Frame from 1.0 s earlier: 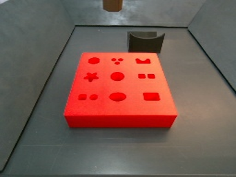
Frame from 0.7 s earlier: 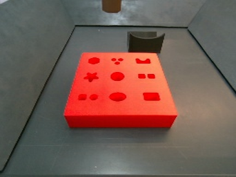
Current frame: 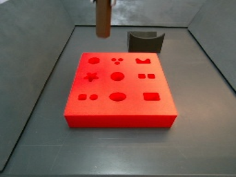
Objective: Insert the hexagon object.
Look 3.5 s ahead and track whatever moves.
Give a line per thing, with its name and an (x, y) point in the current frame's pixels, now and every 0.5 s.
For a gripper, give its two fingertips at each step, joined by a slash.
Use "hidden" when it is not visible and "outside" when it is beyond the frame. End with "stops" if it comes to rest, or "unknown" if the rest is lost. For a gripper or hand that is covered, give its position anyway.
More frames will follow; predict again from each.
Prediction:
brown hexagonal peg: (103, 13) (97, 27) (96, 32) (88, 34) (92, 41) (92, 48) (93, 58) (94, 60)
gripper: (112, 4)/(95, 1) (103, 24)/(90, 20) (101, 28)/(90, 25) (92, 28)/(82, 25) (94, 37)/(85, 34) (97, 45)/(88, 41) (98, 58)/(90, 53) (98, 59)/(90, 54)

